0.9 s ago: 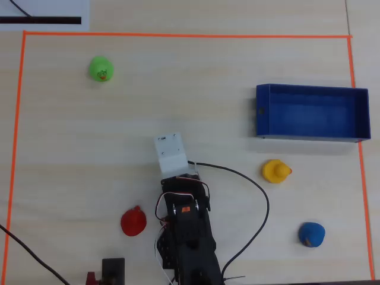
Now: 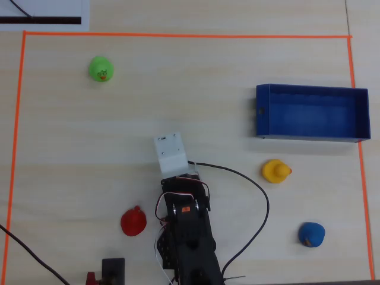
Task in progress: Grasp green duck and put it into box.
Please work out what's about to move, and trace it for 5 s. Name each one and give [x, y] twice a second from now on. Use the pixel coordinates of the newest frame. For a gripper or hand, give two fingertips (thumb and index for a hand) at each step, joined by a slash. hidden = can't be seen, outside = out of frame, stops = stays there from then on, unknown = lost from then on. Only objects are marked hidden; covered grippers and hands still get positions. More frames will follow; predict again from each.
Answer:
gripper: [180, 177]/[178, 177] [180, 177]/[178, 177] [180, 177]/[178, 177] [180, 177]/[179, 177] [180, 177]/[180, 177] [168, 142]/[166, 143] [134, 76]/[111, 86] [114, 59]/[86, 71] [110, 52]/[81, 64] [111, 55]/[87, 65] [105, 59]/[100, 61]

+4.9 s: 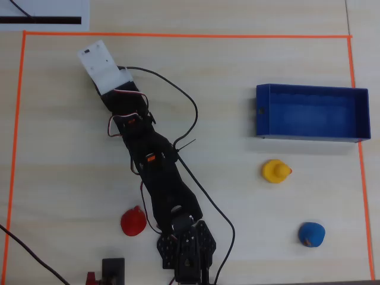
green rubber duck: hidden hidden [205, 66] [308, 91] [350, 98] hidden hidden hidden [328, 121] stops
human hand: outside outside outside outside outside [14, 151]/[4, 138] [9, 138]/[1, 131] outside outside outside outside
gripper: [105, 59]/[97, 62] [113, 49]/[108, 51] [226, 57]/[222, 55] [338, 99]/[336, 95] [356, 101]/[354, 97] [347, 115]/[345, 112] [349, 116]/[340, 105] [357, 78]/[357, 77] [239, 89]/[239, 89] [202, 146]/[202, 146] [185, 159]/[185, 159]

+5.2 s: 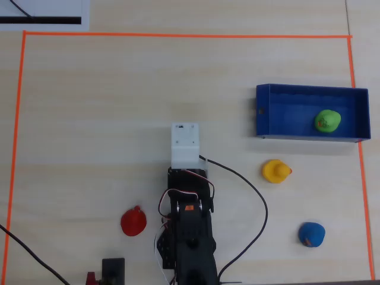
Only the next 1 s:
gripper: [185, 163]/[185, 163] [186, 176]/[186, 176] [184, 176]/[181, 176]

